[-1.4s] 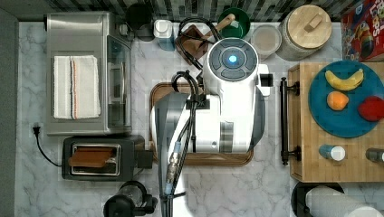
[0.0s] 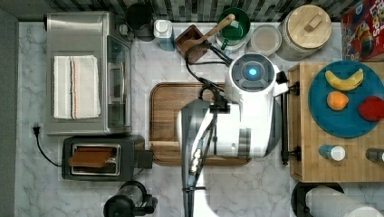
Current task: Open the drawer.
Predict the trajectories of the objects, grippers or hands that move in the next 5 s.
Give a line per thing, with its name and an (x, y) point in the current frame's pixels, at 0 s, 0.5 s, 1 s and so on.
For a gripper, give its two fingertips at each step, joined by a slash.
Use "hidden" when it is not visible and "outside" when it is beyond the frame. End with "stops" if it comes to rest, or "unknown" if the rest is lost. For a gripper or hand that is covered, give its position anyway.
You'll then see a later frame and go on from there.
wooden drawer with black handle: (334, 122) (334, 122) (334, 122) (334, 122) (334, 122) (334, 122) (334, 122) (334, 122) (334, 122) (330, 122) (325, 122)
gripper: (256, 112)/(228, 101) (279, 115)/(250, 108) (303, 114)/(273, 109) (323, 116)/(292, 111) (315, 109)/(284, 105) (306, 108)/(278, 104) (295, 122)/(269, 117) (291, 127)/(266, 124) (290, 127)/(266, 121) (290, 126)/(266, 118) (278, 121)/(255, 112)

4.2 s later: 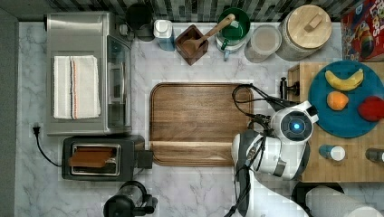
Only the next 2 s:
wooden drawer with black handle: (334, 122) (328, 122) (313, 122) (287, 122) (277, 122)
small bag of chips: hidden hidden hidden (282, 107) (273, 107)
cream rectangular bar: hidden hidden hidden (279, 137) (269, 137)
gripper: (290, 126)/(266, 119) (288, 125)/(265, 116) (266, 115)/(243, 108) (231, 111)/(208, 105) (226, 111)/(203, 106)

